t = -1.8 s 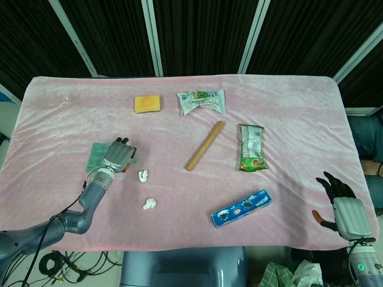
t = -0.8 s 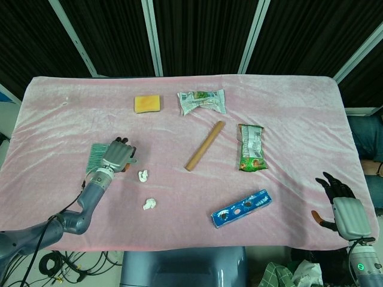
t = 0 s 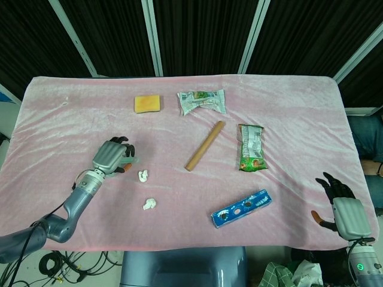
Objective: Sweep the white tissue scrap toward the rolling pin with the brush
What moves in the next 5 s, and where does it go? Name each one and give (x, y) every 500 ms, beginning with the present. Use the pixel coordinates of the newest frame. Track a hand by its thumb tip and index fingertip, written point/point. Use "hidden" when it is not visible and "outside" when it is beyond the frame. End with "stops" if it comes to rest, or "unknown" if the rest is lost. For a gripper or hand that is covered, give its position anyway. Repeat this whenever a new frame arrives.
teal hand brush: (116, 163) (123, 165) (131, 167) (140, 169) (148, 171) (159, 165) (167, 158) (155, 157) (134, 177) (131, 192) (144, 197)
white crumpled tissue: (143, 176) (143, 176) (143, 176) hidden hidden hidden hidden (159, 174) stops
left robot hand: (131, 164)/(133, 156) (139, 166)/(141, 158) (148, 167)/(150, 159) (156, 168)/(157, 160) (164, 169)/(164, 161) (172, 162)/(171, 154) (175, 152)/(173, 143) (162, 150)/(160, 142) (144, 171)/(143, 163) (143, 186)/(142, 177) (157, 191)/(156, 182)

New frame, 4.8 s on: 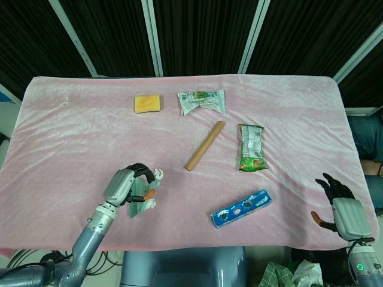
teal hand brush: (142, 196) (147, 199) (153, 190) (163, 170) (166, 150) (154, 163) (150, 177) (162, 178) (178, 179) (200, 173) (176, 162)
white crumpled tissue: (159, 174) (159, 174) hidden hidden (159, 174) (159, 174) (159, 174) hidden hidden (186, 175) (186, 175)
white crumpled tissue: (150, 204) (150, 204) hidden (158, 190) (154, 190) (154, 190) (154, 190) (158, 191) (169, 193) (174, 193) (175, 193)
left robot hand: (154, 190)/(153, 181) (160, 193)/(159, 184) (166, 185)/(165, 176) (176, 165)/(175, 157) (177, 146)/(176, 138) (168, 159)/(167, 151) (165, 174)/(166, 166) (177, 176)/(178, 167) (194, 175)/(195, 167) (212, 171)/(212, 162) (190, 162)/(192, 153)

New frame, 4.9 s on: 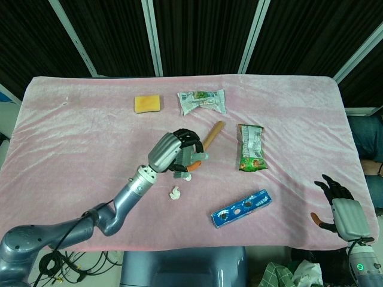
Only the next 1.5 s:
teal hand brush: (187, 161) (132, 166) (120, 175) (123, 174)
left robot hand: (200, 161)/(202, 152) (150, 164)/(151, 155) (137, 173)/(139, 165) (142, 178)/(153, 157)

